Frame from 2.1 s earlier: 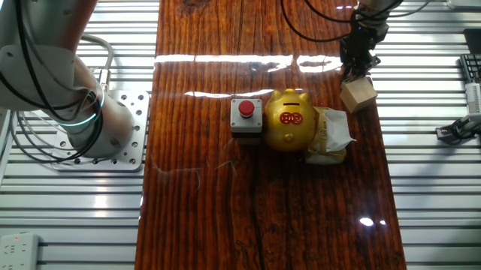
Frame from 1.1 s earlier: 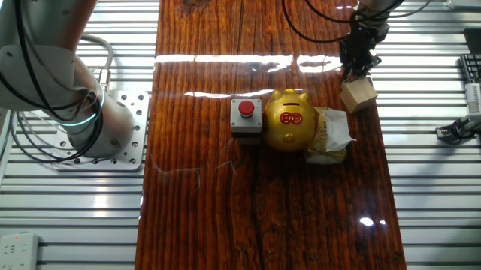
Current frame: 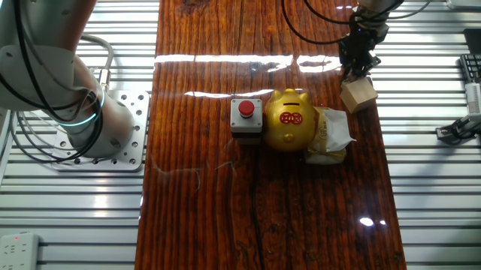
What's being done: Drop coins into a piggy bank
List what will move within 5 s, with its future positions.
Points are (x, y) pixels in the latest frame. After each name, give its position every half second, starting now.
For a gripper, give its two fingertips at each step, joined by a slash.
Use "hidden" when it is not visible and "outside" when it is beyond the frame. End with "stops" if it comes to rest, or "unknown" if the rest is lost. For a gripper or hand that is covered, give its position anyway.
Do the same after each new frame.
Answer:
small metal coin: (344, 80) (344, 80) (344, 80) (344, 80) (344, 80) (346, 76) (349, 70) (351, 66) (351, 71) (339, 81) (329, 88)
gripper: (346, 77)/(351, 82) (346, 77)/(351, 82) (346, 78)/(351, 82) (347, 80)/(349, 81) (349, 79)/(349, 79) (351, 75)/(351, 76) (354, 69)/(354, 69) (355, 64)/(355, 64) (353, 72)/(353, 72) (343, 82)/(343, 83) (331, 90)/(331, 90)

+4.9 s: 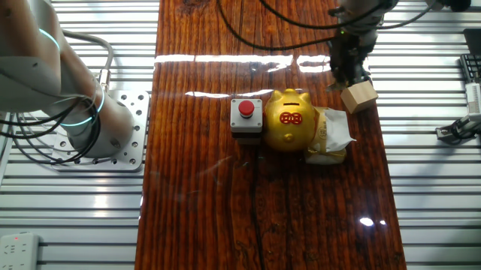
small metal coin: (332, 87) (318, 92) (308, 94) (302, 94) (297, 94) (294, 94) (293, 95) stops
gripper: (336, 87)/(336, 87) (322, 94)/(322, 94) (317, 92)/(317, 93) (305, 94)/(305, 94) (304, 94)/(304, 94) (302, 94)/(302, 94) (301, 94)/(301, 95) (301, 96)/(301, 97) stops

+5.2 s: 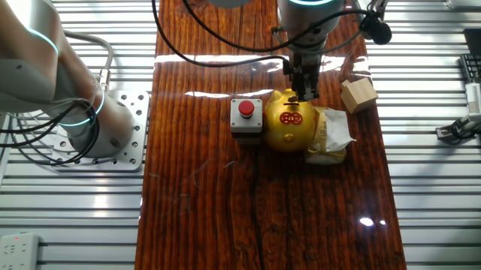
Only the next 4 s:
gripper: (302, 99)/(302, 99) (302, 100)/(302, 100) (302, 101)/(302, 101) (303, 102)/(303, 102) (303, 102)/(303, 103) (303, 103)/(303, 103) (302, 99)/(304, 107) (304, 89)/(307, 103) (334, 62)/(336, 76)

